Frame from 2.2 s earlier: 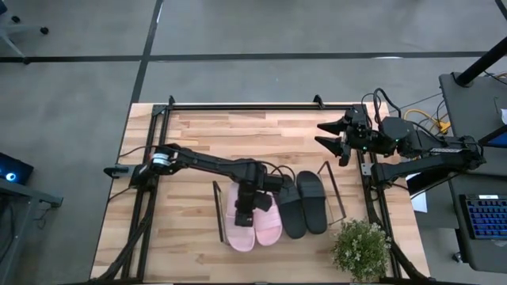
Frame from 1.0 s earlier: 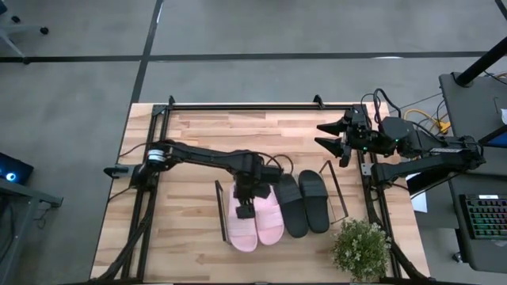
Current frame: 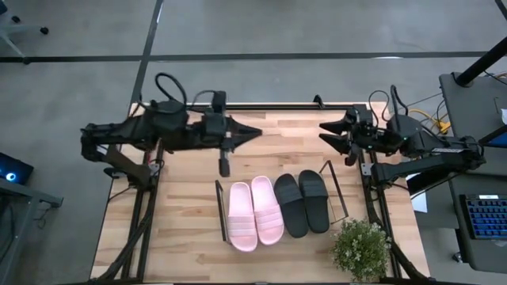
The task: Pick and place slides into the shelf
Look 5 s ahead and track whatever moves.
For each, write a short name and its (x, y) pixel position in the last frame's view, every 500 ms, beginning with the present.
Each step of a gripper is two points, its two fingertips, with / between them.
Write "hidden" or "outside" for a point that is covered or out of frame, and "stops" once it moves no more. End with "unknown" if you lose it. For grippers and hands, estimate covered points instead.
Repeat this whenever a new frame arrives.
robot's left gripper: (260, 129)/(260, 129) (218, 117)/(218, 117) (188, 122)/(188, 122) (171, 134)/(171, 134) (179, 152)/(179, 152) (191, 159)/(191, 159) (199, 169)/(199, 169) stops
robot's right gripper: (319, 134)/(319, 125) (336, 131)/(336, 131) (332, 130)/(332, 130) (333, 140)/(333, 140) (328, 139)/(328, 139) (328, 138)/(328, 138) (321, 135)/(321, 135) (320, 137)/(320, 137) (316, 158)/(316, 158) (328, 152)/(328, 152) (334, 154)/(334, 154)

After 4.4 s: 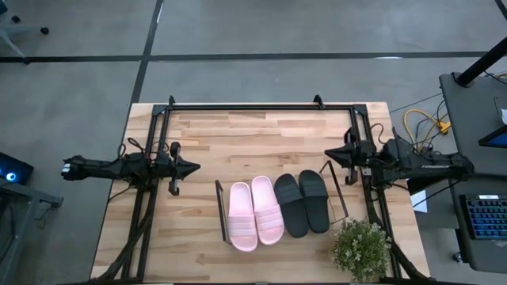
robot's right gripper: (324, 152)/(324, 152) (336, 152)/(336, 152) (335, 155)/(335, 155) (330, 155)/(330, 155) (325, 156)/(325, 156) stops

